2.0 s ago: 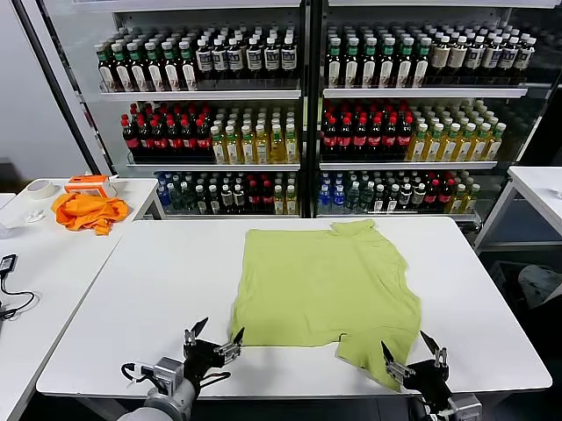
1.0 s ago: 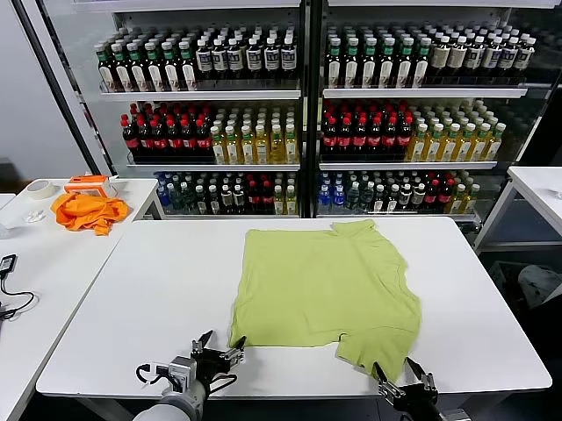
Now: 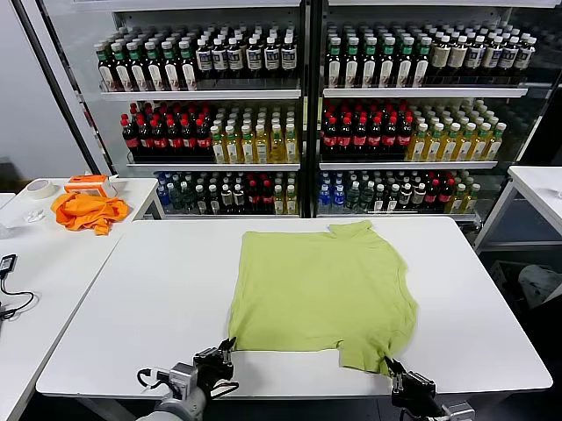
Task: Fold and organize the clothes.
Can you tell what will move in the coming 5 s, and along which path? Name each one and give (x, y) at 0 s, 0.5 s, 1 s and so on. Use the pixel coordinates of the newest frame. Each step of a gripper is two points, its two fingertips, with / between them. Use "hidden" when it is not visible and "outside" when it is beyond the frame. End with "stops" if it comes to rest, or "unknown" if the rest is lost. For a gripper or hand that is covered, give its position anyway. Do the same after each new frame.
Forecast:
light green T-shirt: (323, 295) (312, 309) (309, 310) (310, 302) (311, 296) (307, 292) (306, 293) (306, 293) (305, 293) (301, 302) (296, 314)
robot's left gripper: (227, 339)/(228, 340) (203, 348)/(205, 349) (202, 339)/(204, 339) (216, 311)/(218, 312) (221, 299)/(223, 299) (216, 294)/(219, 295) (195, 287)/(215, 290) (196, 303)/(227, 309) (207, 316)/(225, 320) (211, 324)/(213, 324) (195, 345)/(197, 345)
robot's right gripper: (391, 360)/(388, 360) (391, 376)/(388, 377) (385, 350)/(383, 351) (380, 323)/(378, 323) (376, 319)/(374, 319) (380, 314)/(373, 315) (401, 307)/(373, 311) (408, 328)/(374, 332) (394, 333)/(379, 335) (387, 335)/(385, 335) (387, 352)/(384, 353)

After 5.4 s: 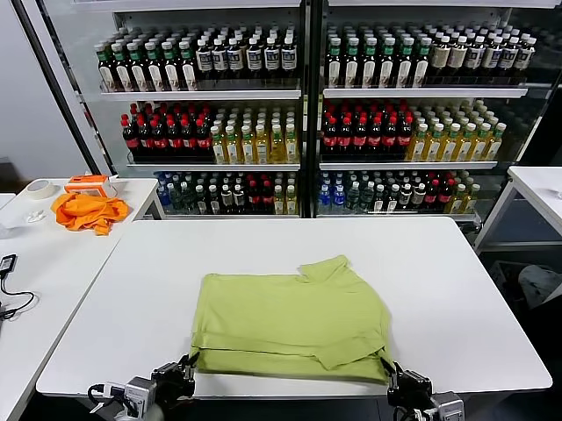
light green T-shirt: (292, 324) (294, 325) (295, 327) (295, 327) (295, 327) (295, 327) (294, 328) (294, 330) (293, 332) (293, 338) (293, 342)
robot's left gripper: (190, 353)/(196, 354) (180, 321)/(206, 328) (189, 286)/(220, 293) (194, 274)/(222, 280) (195, 272)/(222, 277) (200, 274)/(219, 277) (212, 279)/(215, 280) (207, 271)/(208, 271) (208, 283)/(210, 283) (210, 296)/(212, 297) (206, 302)/(207, 303)
robot's right gripper: (391, 357)/(381, 360) (404, 311)/(372, 319) (387, 262)/(355, 267) (363, 260)/(334, 262) (357, 260)/(329, 262) (346, 260)/(330, 261) (339, 261)/(337, 261) (345, 253)/(343, 254) (356, 275)/(354, 275) (363, 299)/(361, 300) (365, 307)/(362, 307)

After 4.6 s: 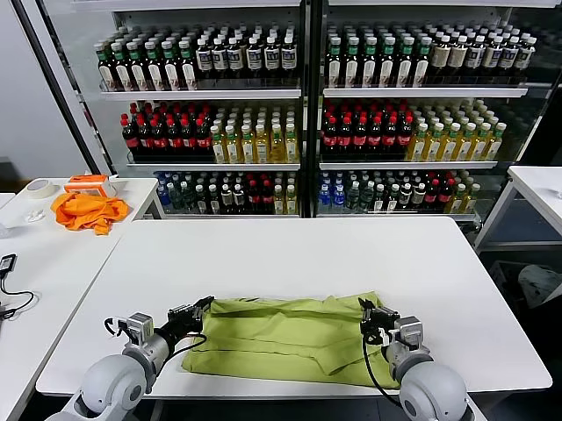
light green T-shirt: (293, 339) (292, 342) (292, 342) (292, 342) (292, 342) (292, 342) (292, 342) (292, 342) (232, 336) (171, 331) (202, 332)
robot's left gripper: (210, 299)/(211, 299) (205, 303)/(206, 303) (205, 311)/(207, 312) (195, 311)/(204, 313) (180, 307)/(207, 311) (187, 320)/(219, 320) (194, 328)/(215, 326) (204, 329)/(206, 329) (154, 313)/(156, 313) (87, 287)/(90, 287) (173, 293)/(176, 293)
robot's right gripper: (363, 301)/(361, 302) (365, 308)/(362, 308) (363, 311)/(361, 312) (371, 313)/(361, 316) (390, 310)/(358, 317) (400, 318)/(362, 325) (402, 319)/(364, 327) (404, 319)/(367, 326) (401, 313)/(364, 321) stops

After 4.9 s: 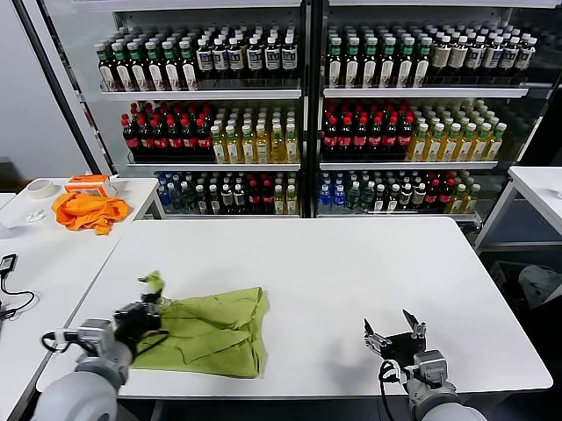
light green T-shirt: (199, 332) (213, 332) (213, 332) (214, 332) (215, 333) (215, 333) (214, 333) (188, 329) (125, 323) (130, 324) (181, 330)
robot's left gripper: (159, 292)/(162, 292) (214, 296)/(216, 296) (240, 301)/(242, 302) (246, 295)/(263, 296) (169, 301)/(203, 302) (155, 320)/(189, 320) (172, 325)/(187, 325) (175, 321)/(177, 321) (97, 288)/(100, 287) (165, 285)/(167, 285) (275, 303)/(279, 304)
robot's right gripper: (405, 313)/(367, 320) (406, 312)/(369, 320) (405, 310)/(368, 317) (403, 302)/(366, 310) (404, 298)/(366, 307) (407, 300)/(369, 309) (408, 299)/(371, 307) (409, 298)/(371, 306) (410, 298)/(372, 306) (419, 299)/(380, 306) (419, 297)/(380, 304)

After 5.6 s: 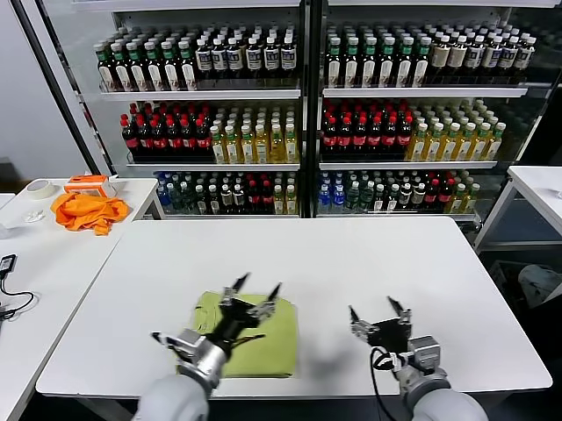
light green T-shirt: (241, 337) (241, 337) (241, 337) (241, 337) (240, 335) (265, 323) (299, 315) (318, 318) (324, 320) stops
robot's left gripper: (250, 276)/(279, 284) (167, 268)/(203, 273) (138, 270)/(176, 272) (133, 270)/(171, 271) (139, 273)/(176, 274) (143, 267)/(181, 269) (151, 269)/(188, 271) (165, 266)/(201, 271) (169, 258)/(207, 267) (188, 256)/(225, 267) (196, 255)/(232, 266)
robot's right gripper: (387, 300)/(350, 307) (328, 325)/(294, 336) (309, 333)/(277, 344) (293, 336)/(273, 343) (283, 329)/(280, 329) (304, 294)/(302, 294) (344, 283)/(341, 284) (366, 293)/(359, 294) (407, 275)/(377, 279) (443, 261)/(403, 266) (453, 260)/(413, 265)

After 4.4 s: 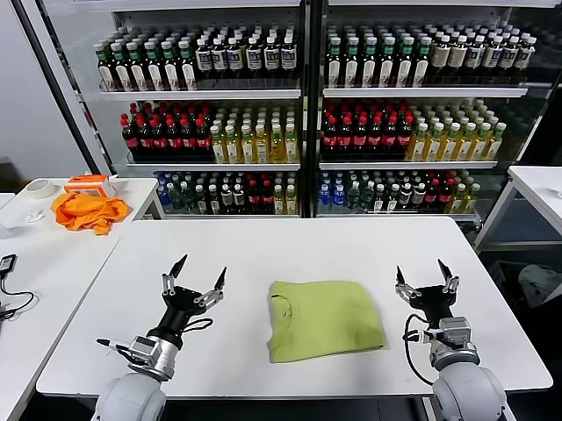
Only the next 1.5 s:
robot's right gripper: (439, 262)/(400, 267) (452, 261)/(412, 266) stops

